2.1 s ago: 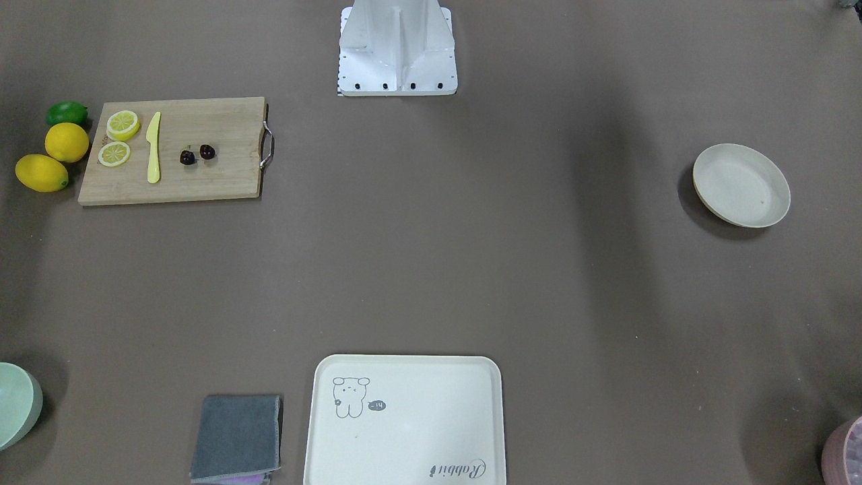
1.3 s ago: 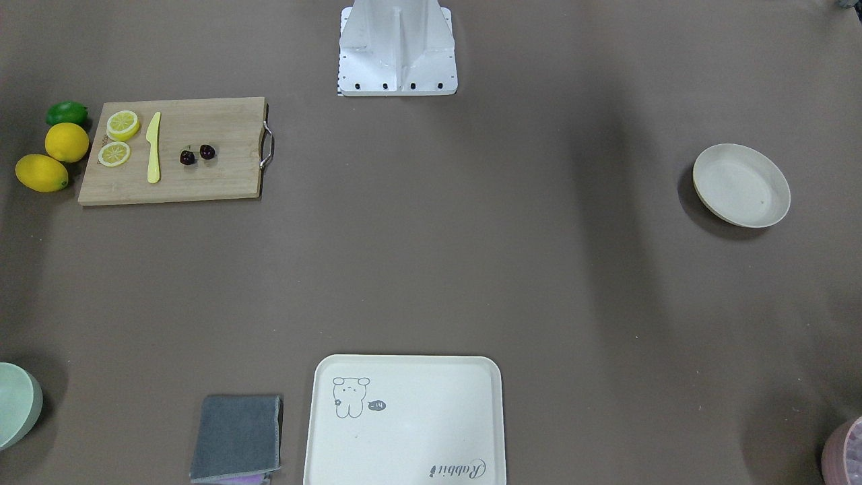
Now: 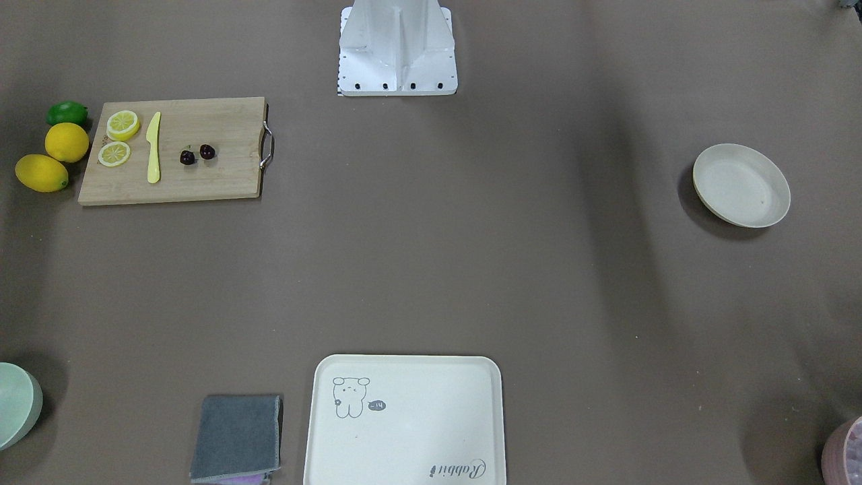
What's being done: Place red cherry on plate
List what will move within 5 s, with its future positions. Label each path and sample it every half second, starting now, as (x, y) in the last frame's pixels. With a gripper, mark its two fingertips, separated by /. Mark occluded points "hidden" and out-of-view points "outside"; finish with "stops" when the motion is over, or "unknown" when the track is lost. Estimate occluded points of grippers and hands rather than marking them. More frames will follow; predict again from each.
round cream plate: (742, 185) (742, 185) (742, 185) (742, 185) (742, 185) (742, 185) (742, 185) (742, 185) (742, 184) (732, 177) (722, 170)
robot's left gripper: outside outside outside outside outside outside/(817, 212) (800, 213)/(761, 206) (802, 195)/(765, 189) (794, 191)/(761, 186) (776, 191)/(768, 189) (760, 176)/(759, 175)

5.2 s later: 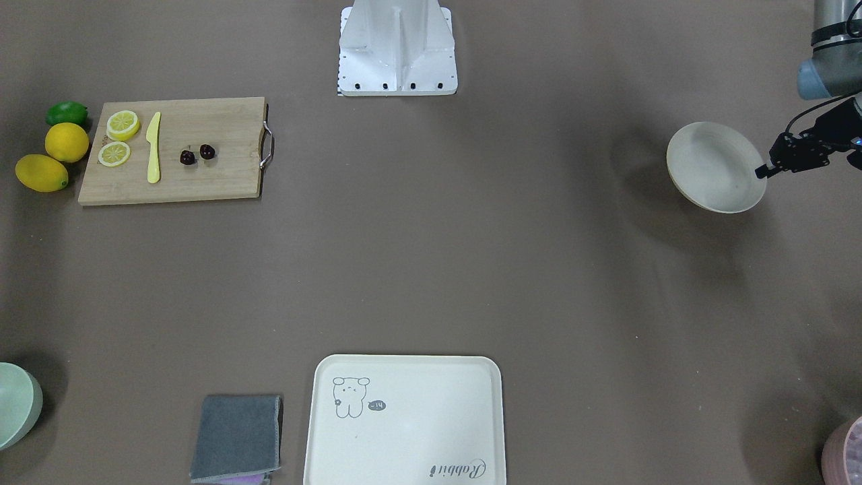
round cream plate: (717, 167) (673, 220) (539, 243) (464, 232) (415, 210) (389, 198) stops
robot's left gripper: (758, 177)/(756, 177) (726, 227)/(725, 226) (595, 253)/(593, 253) (473, 215)/(471, 215) (435, 193)/(433, 193) (439, 195)/(437, 195) (448, 196)/(431, 195) (482, 199)/(439, 195) (496, 210)/(451, 204) (503, 214)/(458, 209) (508, 218)/(464, 215)
robot's right gripper: outside outside outside outside outside outside outside (24, 167)/outside (111, 152)/(60, 156) (159, 158)/(115, 154) (202, 161)/(162, 151)

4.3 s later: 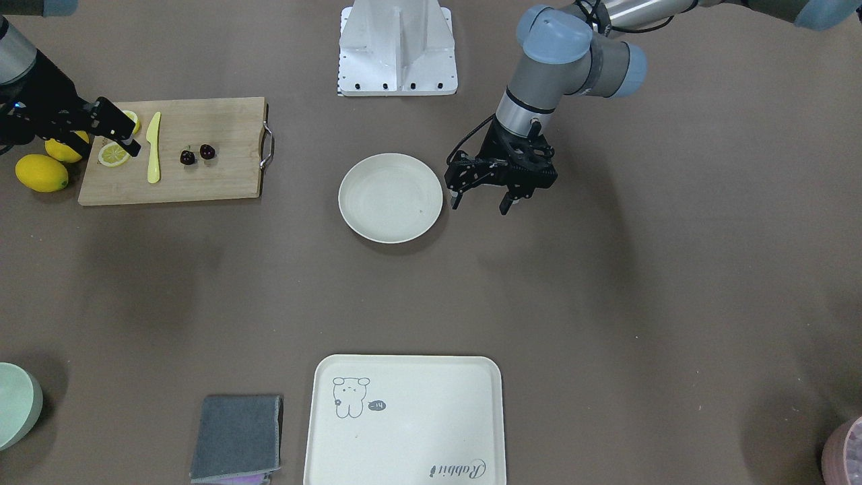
pair of dark red cherries: (197, 154) (197, 154) (197, 154) (197, 154) (199, 154) (200, 155) (218, 154) (271, 152) (311, 161) (343, 177) (375, 193)
robot's left gripper: (499, 212)/(454, 207) (508, 217)/(463, 213) (509, 219)/(465, 215) (509, 219)/(465, 216) (509, 220)/(465, 216) (507, 218)/(463, 214) (504, 216)/(461, 212) (508, 216)/(464, 213) (520, 219)/(477, 217) (527, 220)/(484, 218) (529, 221)/(486, 219)
robot's right gripper: (135, 154)/(89, 154) (186, 160)/(145, 152) (204, 165)/(165, 154) (205, 167)/(169, 156) (210, 162)/(180, 154) (201, 162)/(189, 158) (201, 157)/(188, 154) (251, 154)/(238, 153) (347, 167)/(333, 166) (381, 192)/(368, 190) (393, 200)/(380, 198)

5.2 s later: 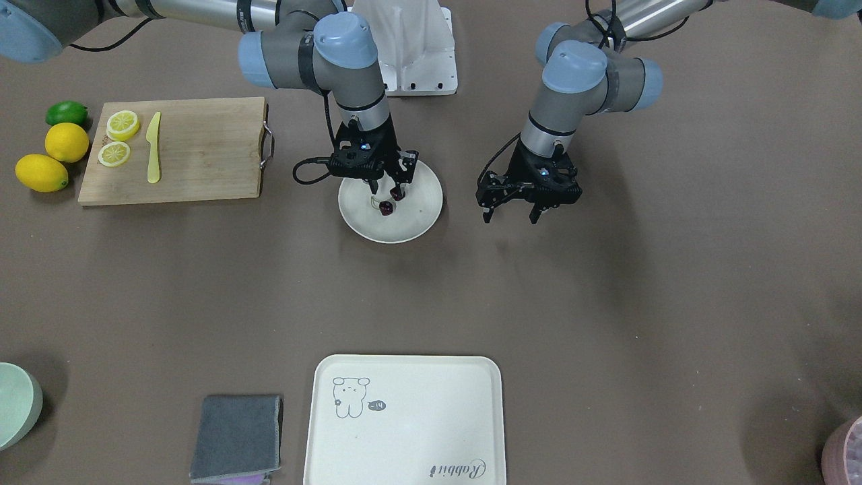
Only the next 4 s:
robot's left gripper: (530, 221)/(487, 220) (540, 229)/(495, 226) (622, 256)/(572, 249) (791, 267)/(728, 256) outside/(842, 224) outside outside outside outside
robot's right gripper: (399, 198)/(377, 196) (392, 191)/(346, 186) (286, 201)/(233, 197) (107, 217)/(44, 222) outside outside outside outside outside

